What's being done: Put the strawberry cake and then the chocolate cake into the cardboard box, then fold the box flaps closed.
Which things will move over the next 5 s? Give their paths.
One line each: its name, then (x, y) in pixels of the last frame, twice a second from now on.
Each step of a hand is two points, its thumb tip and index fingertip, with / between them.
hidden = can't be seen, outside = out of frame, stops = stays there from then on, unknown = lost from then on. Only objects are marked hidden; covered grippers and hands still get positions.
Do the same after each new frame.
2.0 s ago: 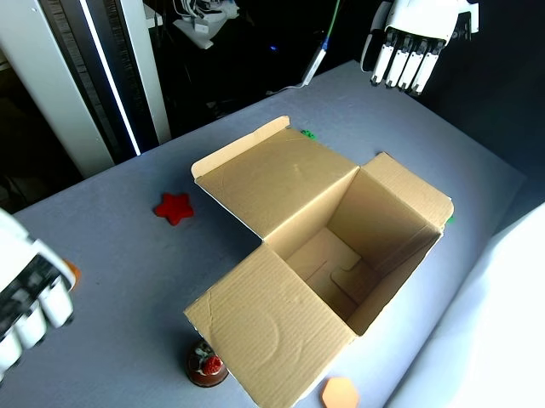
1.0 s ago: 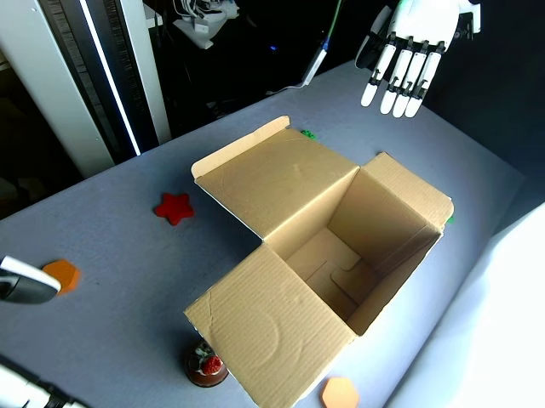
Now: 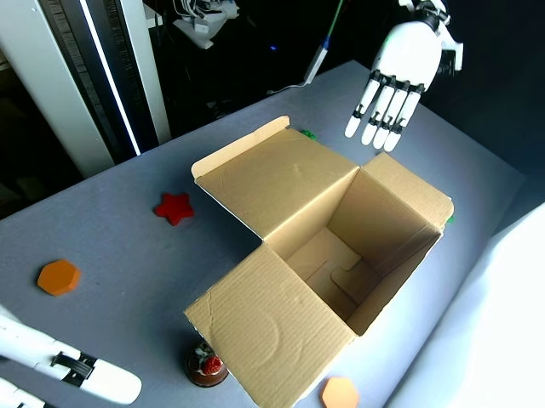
left robot hand: (13, 340)/(141, 391) (21, 333)/(143, 372) (23, 330)/(143, 366) (25, 327)/(144, 362) (28, 324)/(146, 359) (29, 321)/(147, 357) (29, 318)/(147, 356) (30, 314)/(147, 354) (34, 311)/(150, 351) (37, 310)/(151, 349) (38, 313)/(149, 350)
right robot hand: (374, 92)/(348, 136) (369, 129)/(351, 162) (363, 155)/(352, 186) (369, 167)/(357, 198) (377, 177)/(363, 206) (379, 180)/(367, 207) (379, 181)/(370, 206) (380, 183)/(373, 205) (382, 175)/(376, 198) (390, 166)/(384, 187) (393, 154)/(387, 168)

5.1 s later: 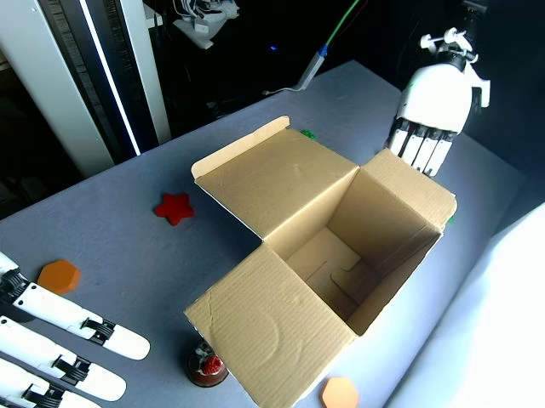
left robot hand: (38, 314)/(149, 350) (39, 316)/(147, 350) (39, 316)/(149, 350) (42, 314)/(152, 347) (45, 312)/(155, 343) (48, 310)/(155, 344) (52, 309)/(152, 354) (56, 307)/(149, 363) (81, 316)/(162, 385) (127, 325)/(196, 403) (174, 326)/(242, 393)
right robot hand: (393, 151)/(386, 164) (420, 140)/(415, 151) (428, 141)/(420, 154) (394, 159)/(382, 172) (360, 176)/(344, 191) (340, 185)/(323, 209) (344, 179)/(325, 227) (348, 174)/(327, 245) (359, 154)/(356, 229) (368, 120)/(389, 188) (368, 101)/(389, 160)

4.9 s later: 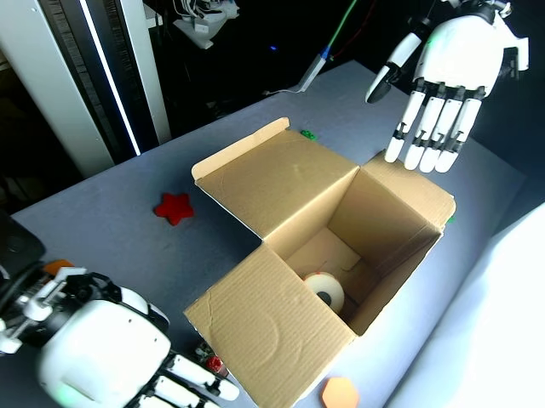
chocolate cake with berry topping: (207, 364) hidden hidden hidden (171, 371) (141, 405) hidden hidden hidden hidden hidden
left robot hand: (168, 325)/(238, 394) (198, 330)/(254, 389) (200, 333)/(254, 391) (198, 342)/(229, 380) (172, 354)/(196, 398) (150, 377)/(156, 395) (216, 305)/(235, 332) (282, 233)/(314, 268) (326, 175)/(384, 218) (281, 177)/(418, 221) (275, 206)/(394, 263)
right robot hand: (368, 102)/(389, 161) (366, 96)/(387, 153) (358, 99)/(377, 158) (359, 108)/(383, 160) (352, 119)/(380, 162) (348, 126)/(376, 165) (348, 130)/(377, 166) (347, 134)/(378, 166) (347, 138)/(379, 167) (347, 138)/(380, 167) (363, 136)/(401, 169)

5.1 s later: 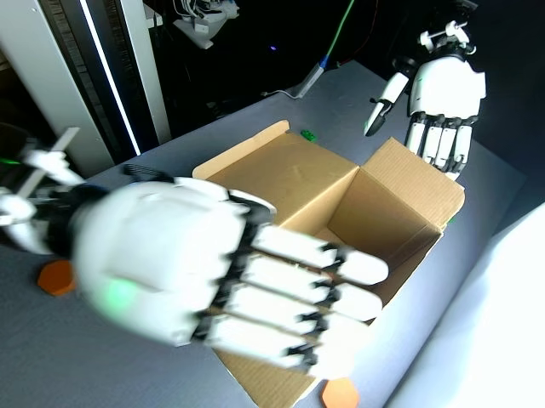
cardboard box with flaps: (319, 256) (318, 256) (315, 258) (316, 254) (319, 247) (321, 241) (324, 240) (328, 244) (330, 245) (324, 238) (324, 238)
left robot hand: (275, 212)/(387, 272) (159, 281)/(203, 402) (154, 298)/(197, 387) (168, 290)/(215, 369) (194, 263)/(250, 342) (221, 236)/(286, 315) (238, 220)/(308, 293) (250, 212)/(322, 273) (253, 206)/(326, 263) (227, 212)/(289, 293) (195, 218)/(249, 319)
right robot hand: (366, 135)/(406, 169) (360, 124)/(400, 170) (339, 133)/(363, 190) (337, 142)/(360, 201) (349, 144)/(378, 203) (360, 146)/(395, 205) (358, 141)/(389, 196) (348, 132)/(368, 181) (333, 124)/(344, 165) (301, 121)/(310, 150) (275, 121)/(286, 144)

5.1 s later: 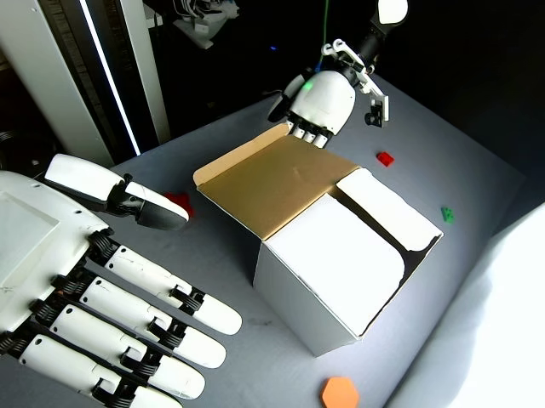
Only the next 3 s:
cardboard box with flaps: (324, 238) (338, 247) (351, 257) stops
right robot hand: (270, 121)/(281, 143) (290, 118)/(302, 157) (310, 116)/(324, 171) (338, 158)/(363, 227) (343, 161)/(371, 227) (359, 119)/(392, 179) (332, 74)/(349, 124)

